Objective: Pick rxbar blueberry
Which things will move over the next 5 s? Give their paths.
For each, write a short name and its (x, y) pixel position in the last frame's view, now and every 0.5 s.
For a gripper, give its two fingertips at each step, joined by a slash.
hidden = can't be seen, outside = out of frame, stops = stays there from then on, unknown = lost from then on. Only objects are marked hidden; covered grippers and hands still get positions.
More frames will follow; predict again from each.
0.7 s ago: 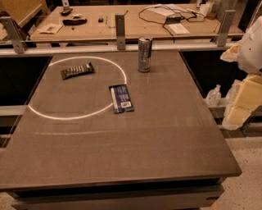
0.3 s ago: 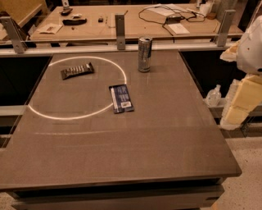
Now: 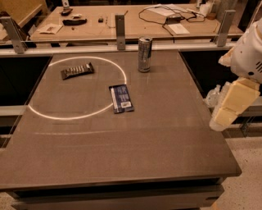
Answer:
robot gripper: (214, 128)/(220, 61) (202, 131)/(222, 71) (191, 134)/(221, 74) (184, 134)/(216, 74) (165, 133)/(202, 79) (143, 132)/(184, 86) (125, 132)/(170, 93) (115, 132)/(158, 95) (108, 131)/(150, 97) (104, 129)/(143, 95) (97, 121)/(137, 88)

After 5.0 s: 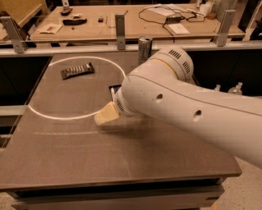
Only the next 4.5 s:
blue rxbar blueberry bar: (121, 99) (121, 99) (121, 99) (121, 99) (119, 100) (117, 102) (116, 92) (117, 77) (115, 72) (112, 72)
robot gripper: (97, 121)/(137, 88) (95, 117)/(135, 85) (94, 114)/(133, 83) (95, 111)/(133, 83) (99, 108)/(128, 87) (103, 104)/(121, 93) (105, 92)/(119, 85) (107, 75)/(120, 71) (107, 69)/(119, 66) (104, 69)/(116, 66)

